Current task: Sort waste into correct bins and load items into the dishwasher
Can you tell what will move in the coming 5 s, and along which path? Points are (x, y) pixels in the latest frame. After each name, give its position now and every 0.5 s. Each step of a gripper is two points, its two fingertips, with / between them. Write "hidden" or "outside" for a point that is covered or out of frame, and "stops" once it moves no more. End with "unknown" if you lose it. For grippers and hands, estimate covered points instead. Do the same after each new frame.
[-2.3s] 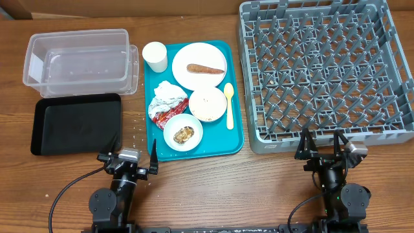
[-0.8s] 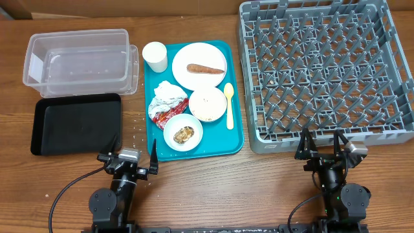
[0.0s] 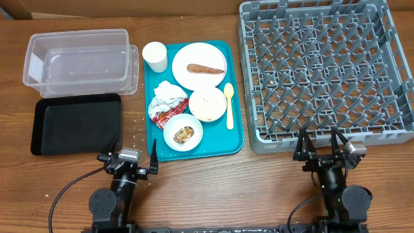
white cup: (155, 56) (155, 56) (155, 56) (155, 56) (155, 56) (155, 56) (155, 56) (160, 49) (185, 22) (215, 24) (240, 36)
robot's left gripper: (119, 134)/(154, 140) (115, 126)/(154, 136) (94, 70)/(140, 83) (133, 33)/(167, 40) (153, 57)/(176, 61) (161, 59)/(171, 64) (164, 58)/(165, 59) (167, 53)/(167, 53) (186, 16)/(186, 16) (212, 17)/(212, 17) (240, 30)/(240, 30)
robot's right gripper: (302, 129)/(333, 128) (313, 123)/(350, 116) (321, 71)/(361, 70) (298, 59)/(332, 62) (292, 66)/(324, 70) (290, 68)/(321, 73) (290, 68)/(320, 73) (290, 69)/(320, 74) (279, 54)/(304, 55) (262, 55)/(276, 42) (247, 59)/(259, 42)

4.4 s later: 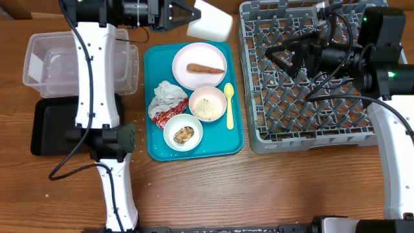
white cup: (210, 22) (235, 33) (249, 39) (260, 35) (285, 47) (301, 85) (297, 104) (292, 124) (292, 128) stops
robot's left gripper: (203, 14)/(203, 14) (240, 30)/(240, 30) (240, 30)/(240, 30) (241, 31)/(241, 30) (234, 28)/(236, 27) (202, 32)/(211, 32) (184, 42)/(193, 42) (181, 42)/(192, 42) (179, 42)/(196, 45) (183, 43)/(202, 49) (190, 45)/(202, 61)
robot's right gripper: (266, 54)/(281, 43) (247, 60)/(260, 41) (249, 52)/(258, 39) (250, 50)/(258, 37) (295, 48)/(305, 47) (298, 96)/(318, 102) (293, 115)/(314, 120) (286, 118)/(313, 123) (287, 88)/(317, 95) (282, 68)/(313, 74) (281, 68)/(312, 74)

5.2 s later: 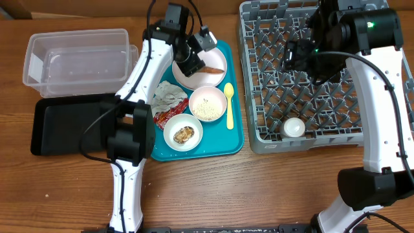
carrot: (204, 69) (206, 68) (202, 64) (190, 21) (143, 17) hidden hidden hidden (91, 134) stops
robot's left gripper: (191, 53)/(201, 69) (192, 66)/(200, 78) (189, 69)/(194, 73) (177, 39)/(183, 41) (133, 49)/(141, 50) (81, 107)/(90, 104) (79, 138)/(84, 134) (92, 144)/(99, 136) (84, 112)/(106, 96) (146, 90)/(175, 90) (159, 97)/(181, 102)

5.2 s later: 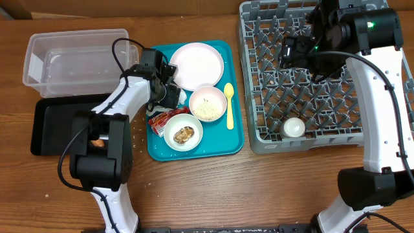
crumpled white napkin: (171, 96) (167, 82) (137, 51) (85, 65) (87, 70) stops
crumpled off-white tissue: (162, 106) (160, 98) (138, 68) (85, 88) (86, 115) (86, 118) (86, 118) (87, 118) (89, 107) (88, 98) hidden
robot's left gripper: (162, 97)/(178, 101) (169, 94)/(169, 94) (142, 37)/(142, 37) (75, 54)/(101, 48) (79, 55)/(113, 47) (66, 94)/(104, 79) (65, 128)/(95, 110) (78, 126)/(107, 119) (93, 125)/(94, 125) (67, 73)/(67, 73) (68, 72)/(97, 66)

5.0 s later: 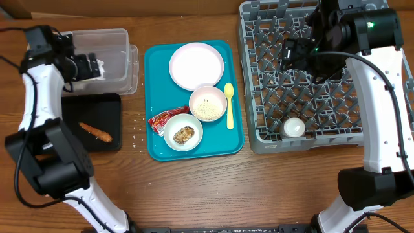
red wrapper: (167, 119) (167, 119) (167, 119) (167, 119) (167, 116) (167, 107) (149, 64) (101, 68) (94, 67) stops
robot's left gripper: (69, 73)/(99, 67) (97, 40)/(132, 42) (148, 93)/(173, 99) (155, 108)/(174, 115) (161, 111)/(169, 115) (163, 112)/(163, 112) (139, 54)/(139, 54) (73, 63)/(84, 60) (74, 60)/(104, 49) (139, 52)/(175, 55) (190, 121)/(219, 130)

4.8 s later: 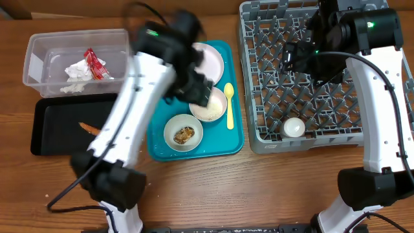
white bowl: (183, 132) (183, 132) (183, 132) (176, 123) (123, 116) (95, 109) (78, 103) (75, 102) (79, 103) (83, 104) (128, 89)
brown food scrap: (184, 135) hidden hidden (176, 128) (122, 121) hidden hidden hidden hidden (79, 142) (79, 142)
robot's left gripper: (176, 101)/(208, 107) (197, 126)/(219, 132) (203, 138)/(204, 138) (193, 125)/(193, 125) (140, 113)/(140, 113) (99, 105)/(99, 105) (73, 99)/(72, 99) (70, 98)/(70, 98) (70, 103)/(70, 103) (73, 106)/(73, 106) (137, 79)/(137, 79)

